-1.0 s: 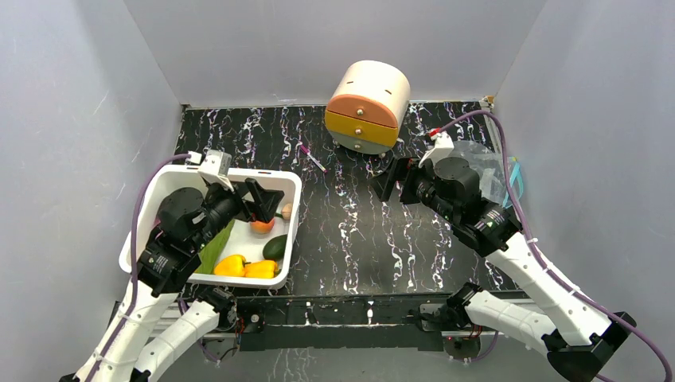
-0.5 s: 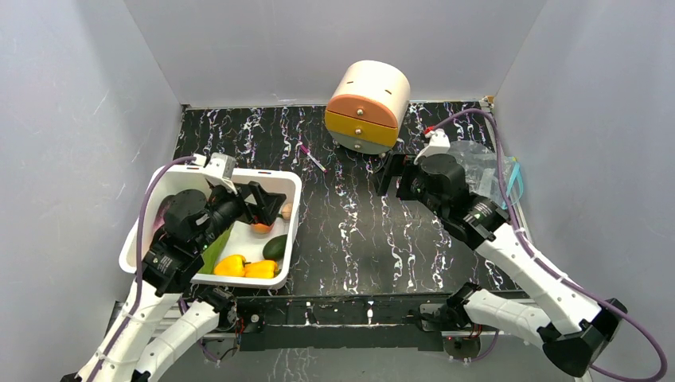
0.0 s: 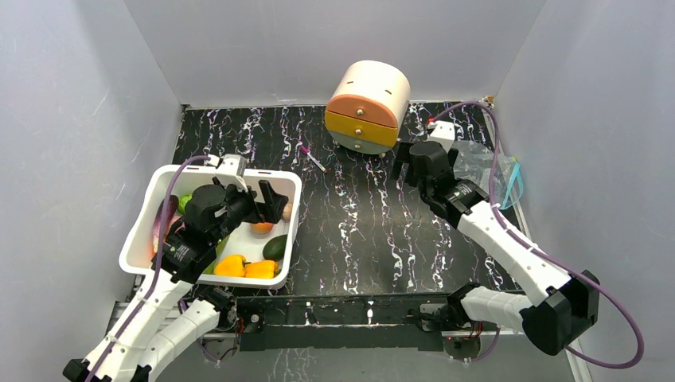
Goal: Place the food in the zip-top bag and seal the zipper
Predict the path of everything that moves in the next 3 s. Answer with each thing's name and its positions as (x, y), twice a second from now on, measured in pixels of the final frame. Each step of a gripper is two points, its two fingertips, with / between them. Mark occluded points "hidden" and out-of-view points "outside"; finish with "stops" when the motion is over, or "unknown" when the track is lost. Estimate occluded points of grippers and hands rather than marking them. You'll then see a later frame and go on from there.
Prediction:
clear zip-top bag with blue zipper: (486, 174) (486, 174) (486, 173) (477, 171) (450, 168) (403, 192) (382, 176)
robot's left gripper: (258, 192)/(287, 197) (257, 197)/(286, 202) (255, 195)/(283, 201) (257, 197)/(284, 209) (269, 198)/(294, 214) (290, 199)/(309, 214) (306, 201)/(319, 216)
robot's right gripper: (400, 163)/(428, 169) (438, 165)/(453, 168) (447, 181)/(452, 181) (449, 181)/(449, 181) (441, 175)/(441, 175) (410, 176)/(410, 176) (406, 158)/(406, 158)

